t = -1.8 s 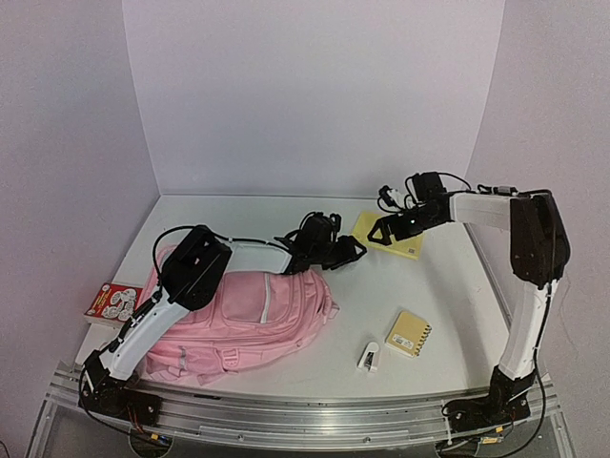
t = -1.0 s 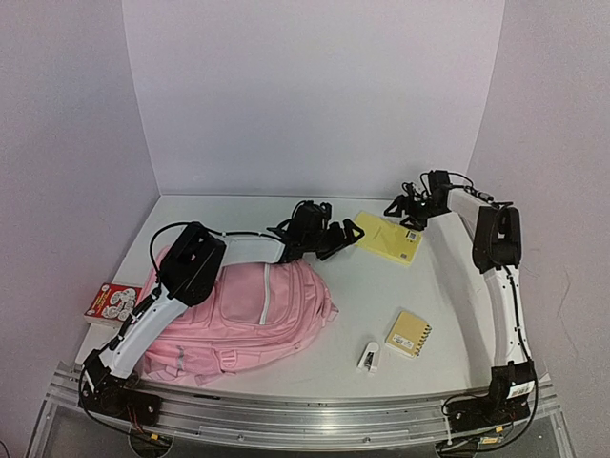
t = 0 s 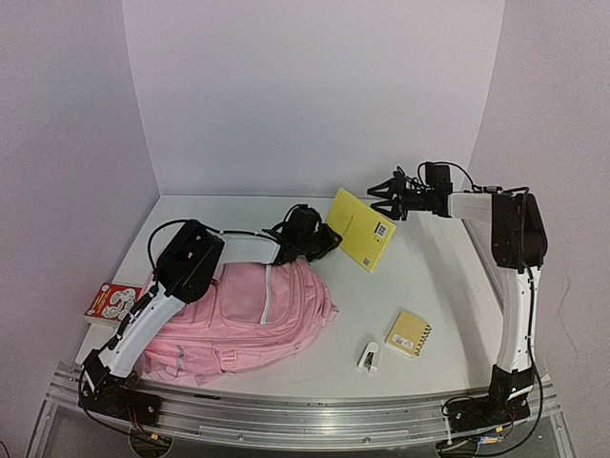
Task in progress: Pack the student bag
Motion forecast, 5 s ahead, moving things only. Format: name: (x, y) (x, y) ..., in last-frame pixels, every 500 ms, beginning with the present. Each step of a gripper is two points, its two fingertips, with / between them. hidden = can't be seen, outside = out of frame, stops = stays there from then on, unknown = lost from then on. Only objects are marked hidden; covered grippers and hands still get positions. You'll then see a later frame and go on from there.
yellow book: (360, 229) (360, 233) (375, 241) (405, 245) (416, 270) (403, 270) (327, 266) (291, 276) hidden (240, 295) hidden
robot's left gripper: (332, 246)/(340, 241) (340, 253)/(349, 249) (334, 253)/(358, 248) (330, 248)/(367, 258) (302, 283)/(323, 289) (302, 273)/(304, 273) (281, 220)/(283, 220) (287, 225)/(289, 225) (291, 227)/(292, 227) (274, 222)/(319, 230) (174, 289)/(220, 283)
robot's right gripper: (368, 194)/(372, 208) (361, 229)/(372, 235) (376, 239)/(378, 239) (416, 254)/(419, 255) (426, 280)/(429, 281) (421, 279)/(424, 280) (345, 271)/(346, 273) (277, 281)/(279, 283) (260, 294)/(277, 302) (329, 309)/(357, 304) (337, 356)/(357, 337)

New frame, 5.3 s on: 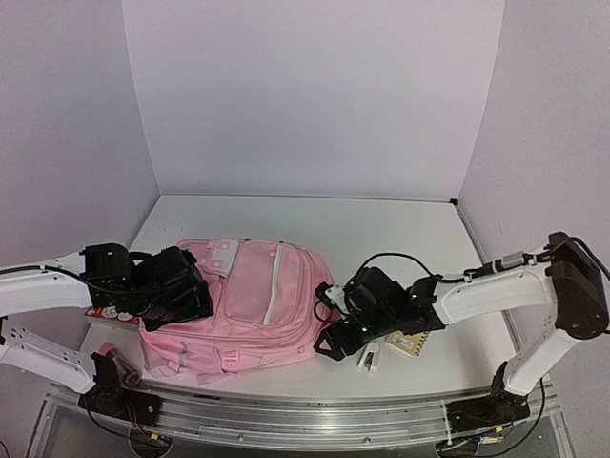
pink backpack: (238, 307) (247, 290) (253, 281) (254, 281) (254, 281) (254, 281) (254, 281) (254, 281) (254, 282) (254, 283) (263, 273)
robot's left gripper: (169, 316)/(211, 304) (211, 304)/(250, 294) (224, 290)/(266, 292) (220, 319)/(258, 333) (223, 329)/(259, 345) (219, 330)/(255, 348) (218, 332)/(252, 350) (221, 332)/(252, 350) (233, 344)/(241, 349) (226, 341)/(228, 342) (223, 340)/(224, 340)
robot's right gripper: (316, 348)/(337, 333) (324, 292)/(342, 287) (334, 325)/(351, 311) (286, 366)/(295, 348) (273, 354)/(282, 336) (276, 350)/(285, 332) (269, 338)/(271, 332) (281, 338)/(281, 337) (290, 341)/(291, 340) (335, 313)/(335, 312) (353, 269)/(354, 269)

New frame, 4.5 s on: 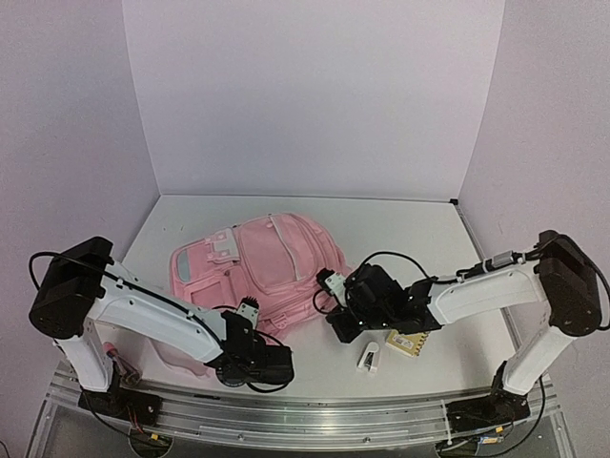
pink backpack: (254, 283) (263, 273) (272, 263) (277, 257) (274, 257) (274, 257) (273, 258) (269, 263) (260, 270) (253, 270) (253, 270)
robot's left gripper: (227, 341)/(229, 342) (222, 340)/(224, 341) (211, 285)/(213, 285) (187, 247)/(216, 248) (207, 295)/(230, 278) (247, 312)/(263, 295) (263, 300)/(266, 298) (230, 296)/(231, 295) (212, 308)/(213, 307) (211, 313)/(212, 312) (200, 308)/(201, 308)
robot's right gripper: (329, 317)/(330, 316) (354, 269)/(354, 269) (365, 287)/(366, 287) (311, 328)/(312, 327) (300, 332)/(301, 331) (299, 333)/(300, 333) (298, 332)/(298, 332) (327, 314)/(327, 314) (343, 280)/(344, 280) (331, 261)/(332, 261) (347, 271)/(361, 253)

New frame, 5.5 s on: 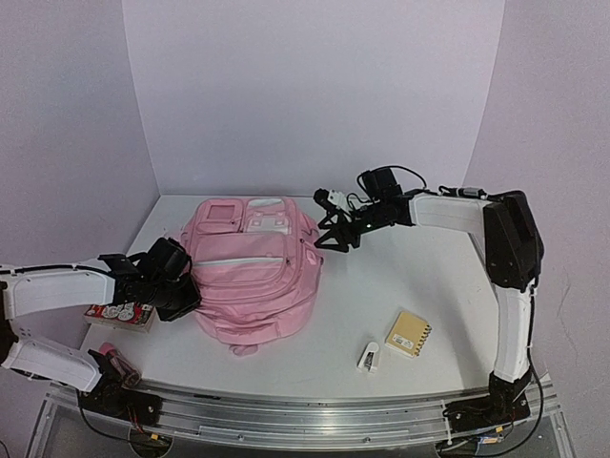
pink backpack: (252, 270) (252, 270) (252, 270) (258, 275) (265, 281) (266, 281) (267, 287) (268, 292) stops
robot's right gripper: (317, 245)/(321, 228) (308, 250)/(310, 236) (307, 248)/(307, 244) (311, 249)/(311, 249) (325, 273)/(326, 273) (328, 273)/(328, 272) (325, 288)/(325, 288) (320, 320)/(327, 312) (318, 318)/(326, 308) (322, 308)/(323, 307) (333, 302)/(334, 302)

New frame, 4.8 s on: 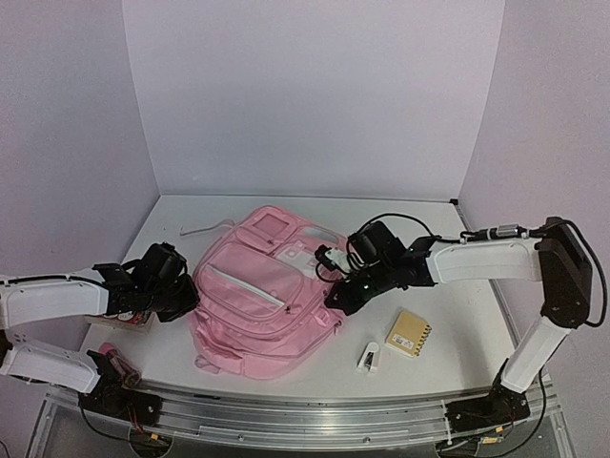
pink backpack: (269, 292) (269, 292) (269, 292) (269, 292) (269, 292) (269, 292) (269, 292) (269, 292) (274, 291) (288, 281) (294, 276)
robot's left gripper: (194, 300)/(196, 299) (194, 300)/(196, 299) (195, 300)/(196, 299) (195, 300)/(196, 300) (195, 300)/(197, 300) (196, 299)/(197, 299) (196, 300)/(197, 299) (195, 299)/(197, 298) (200, 298)/(201, 297) (224, 296)/(226, 296) (233, 294)/(234, 293)
robot's right gripper: (327, 303)/(328, 302) (336, 298)/(336, 298) (325, 313)/(332, 303) (327, 304)/(336, 298) (323, 297)/(328, 296) (324, 305)/(327, 305) (322, 303)/(323, 305) (322, 305)/(322, 305) (335, 305)/(335, 305) (352, 270)/(352, 269) (346, 297)/(346, 296)

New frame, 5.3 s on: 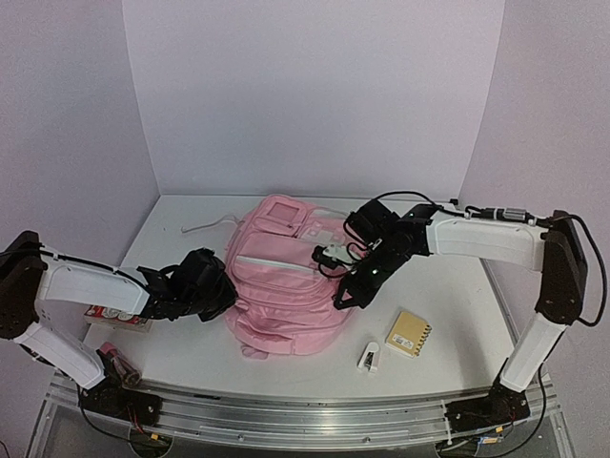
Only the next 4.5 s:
pink backpack: (295, 276) (294, 273) (291, 265) (295, 260) (296, 258) (296, 258) (296, 257) (300, 253) (305, 243) (311, 239)
robot's left gripper: (234, 295)/(235, 294) (236, 298)/(238, 297) (295, 309)/(298, 309) (264, 267)/(302, 264) (257, 257)/(288, 249) (258, 259)/(286, 245) (259, 261)/(287, 246) (251, 263)/(282, 246) (209, 238)/(238, 219) (244, 234)/(248, 231)
robot's right gripper: (336, 306)/(337, 306) (302, 321)/(302, 320) (352, 283)/(353, 283) (366, 253)/(367, 253) (366, 259)/(366, 259) (341, 289)/(341, 288) (299, 297)/(299, 297) (287, 288)/(288, 288) (339, 277)/(339, 277) (355, 267)/(356, 267)

